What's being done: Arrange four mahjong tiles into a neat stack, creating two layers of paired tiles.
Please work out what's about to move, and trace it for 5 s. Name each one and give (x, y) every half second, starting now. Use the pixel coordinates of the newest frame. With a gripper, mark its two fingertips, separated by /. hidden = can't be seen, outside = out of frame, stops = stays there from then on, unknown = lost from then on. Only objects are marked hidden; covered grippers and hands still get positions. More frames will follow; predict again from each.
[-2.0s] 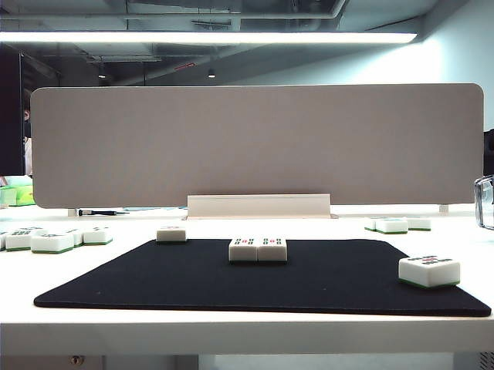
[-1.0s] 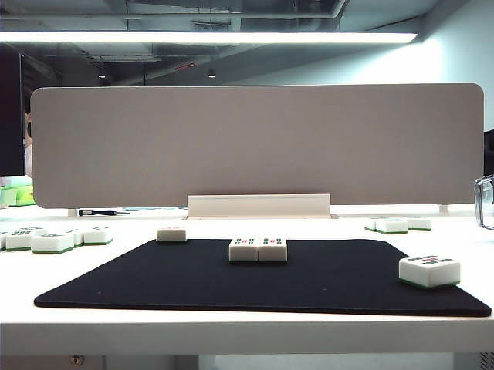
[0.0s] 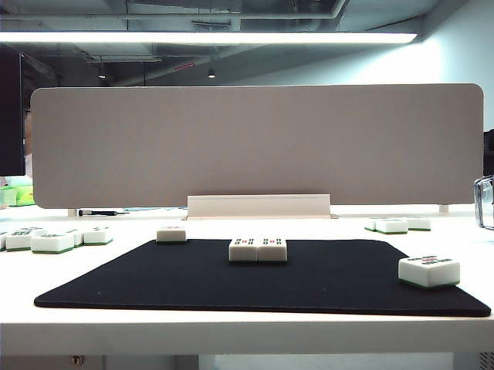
robot's left gripper: outside outside outside outside (35, 35)/(40, 34) (109, 92)/(113, 91) (151, 151)/(164, 148) (145, 197)/(179, 190) (158, 224)/(191, 221) (158, 227)/(189, 226) (159, 234)/(183, 234)

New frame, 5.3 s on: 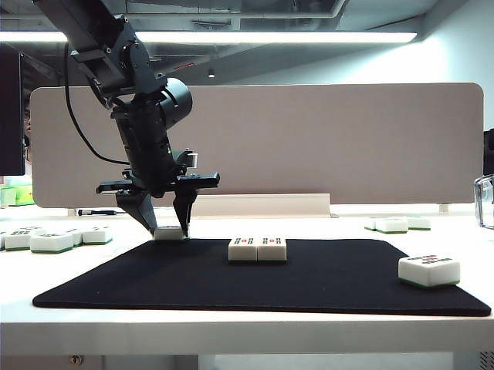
white and green mahjong tile: (168, 234) (203, 192) (226, 191) (243, 194) (241, 218) (240, 229) (243, 230) stops
white and green mahjong tile: (429, 272) (429, 272) (429, 272) (429, 272) (429, 272) (429, 272) (429, 272) (429, 272) (429, 272) (429, 272) (418, 267)
robot's left gripper: (160, 233)/(183, 232) (192, 185)/(206, 188) (227, 186)/(233, 190) (241, 191)/(241, 194) (234, 227)/(234, 233) (243, 223)/(243, 229) (243, 232)/(244, 238) (248, 205)/(258, 206) (396, 227)/(434, 239) (407, 244)/(455, 250) (413, 268)/(442, 274)

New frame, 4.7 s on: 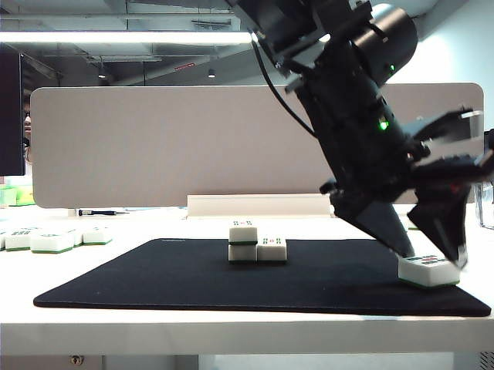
white and green mahjong tile: (429, 272) (412, 264) (369, 254) (348, 252) (349, 253) (349, 253) (350, 253) (356, 254) stops
robot's left gripper: (415, 255)/(464, 262) (408, 265)/(438, 267) (351, 252)/(378, 249) (326, 256)/(374, 251) (333, 179)/(375, 178) (306, 198)/(332, 212) (301, 226)/(326, 243) (326, 240)/(355, 255) (330, 220)/(378, 231) (339, 219)/(385, 228) (344, 237)/(381, 247)

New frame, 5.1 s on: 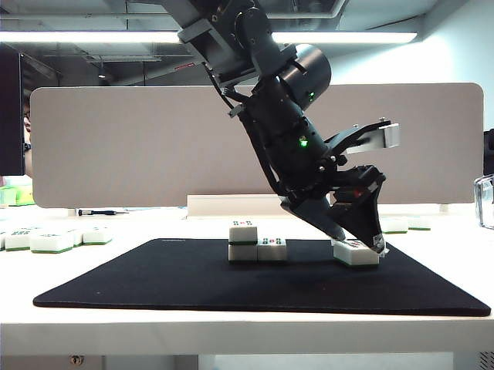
white and green mahjong tile: (356, 254) (355, 240) (344, 201) (292, 211) (271, 226) (272, 229) stops
robot's left gripper: (344, 237)/(381, 247) (349, 248)/(372, 256) (334, 196)/(353, 199) (279, 208)/(285, 215) (268, 221)/(273, 229) (271, 219)/(276, 229) (268, 218)/(274, 231) (252, 176)/(266, 189) (199, 183)/(212, 185) (195, 223)/(203, 223) (219, 228)/(227, 227)

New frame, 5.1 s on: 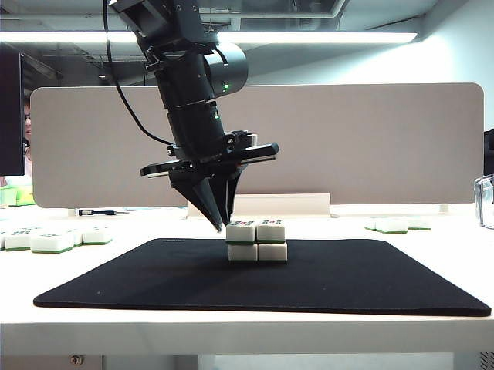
robot's left gripper: (221, 227)/(229, 227) (183, 188)/(190, 189) (141, 50)/(143, 49) outside outside (40, 33)/(43, 33) outside outside outside outside outside

